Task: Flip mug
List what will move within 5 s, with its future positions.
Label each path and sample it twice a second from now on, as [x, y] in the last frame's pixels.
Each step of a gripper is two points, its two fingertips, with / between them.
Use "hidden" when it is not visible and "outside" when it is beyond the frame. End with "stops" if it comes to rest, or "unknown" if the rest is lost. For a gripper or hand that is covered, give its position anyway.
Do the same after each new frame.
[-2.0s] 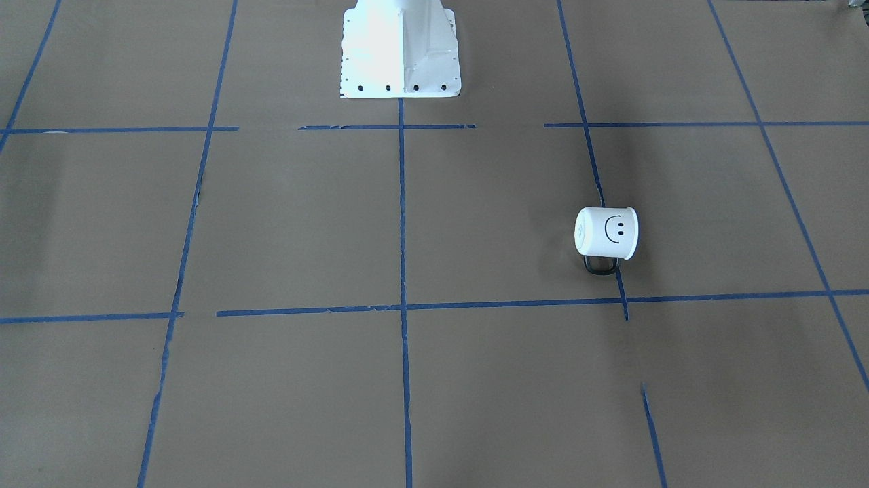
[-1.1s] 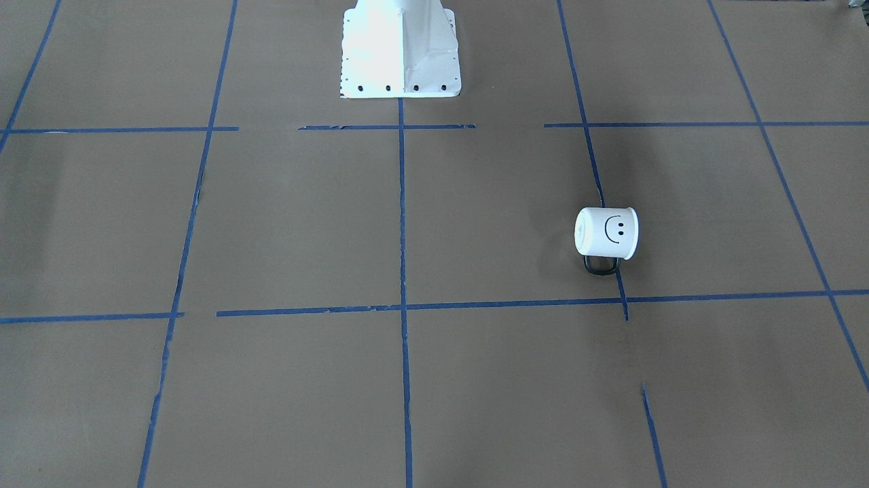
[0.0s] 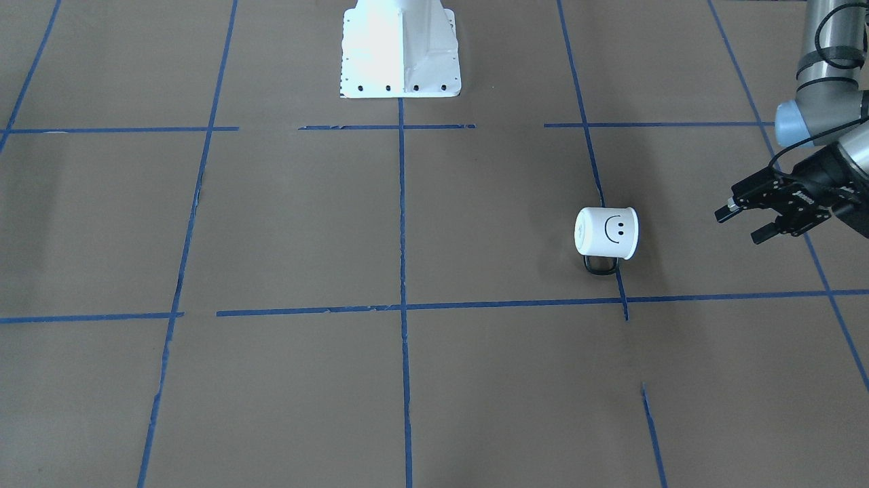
white smiley mug with black handle: [606, 235] [606, 235] [606, 235] [606, 235] [606, 235] [603, 234] [601, 233] [598, 232] [582, 226] [565, 219] [534, 223]
robot's left gripper: [751, 239]/[716, 219] [706, 241]/[678, 225] [671, 236]/[651, 224] [650, 236]/[635, 223] [636, 234]/[622, 221] [623, 232]/[608, 219] [613, 232]/[602, 222] [603, 228]/[598, 224] [590, 219]/[589, 218] [568, 207]/[567, 206] [546, 216]/[544, 216]

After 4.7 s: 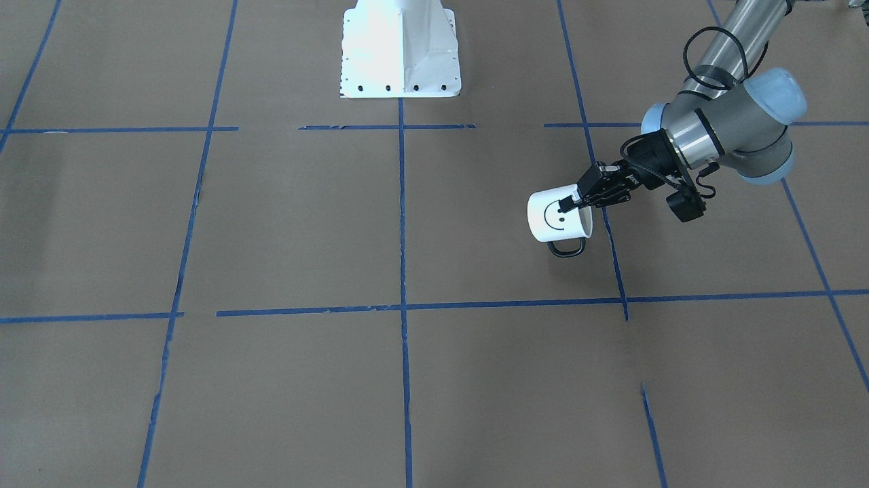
white smiley mug with black handle: [559, 217] [520, 226] [480, 236] [455, 235] [436, 231] [416, 227] [410, 223] [406, 220] [402, 219] stops
robot's left gripper: [561, 210]/[559, 209] [532, 219]/[530, 218] [473, 229]/[470, 229] [417, 226]/[413, 226] [389, 229]/[385, 230] [391, 230]/[388, 231] [389, 227]/[386, 227] [383, 222]/[380, 223] [396, 214]/[360, 220] [399, 204]/[347, 211] [443, 203]/[387, 204]

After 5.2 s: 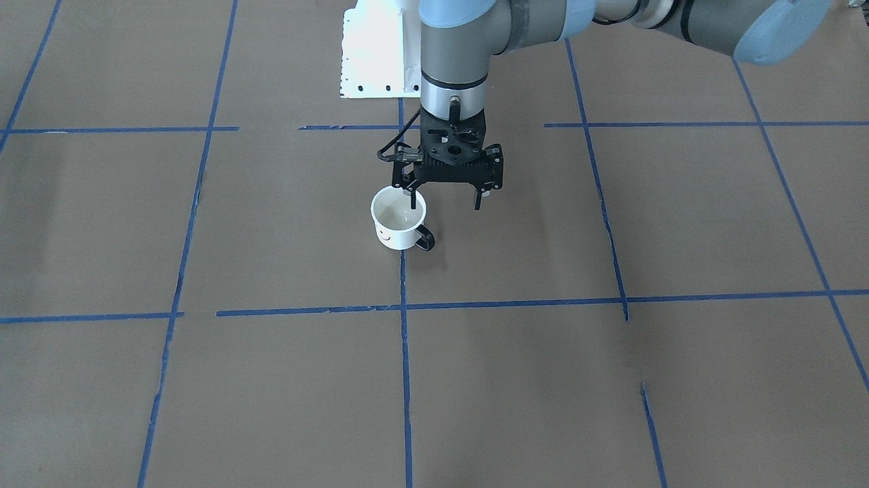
robot's left gripper: [474, 207]/[417, 205] [565, 211]/[505, 204] [698, 233]/[634, 219] [802, 251]/[740, 235] outside/[824, 215] outside outside outside outside outside outside

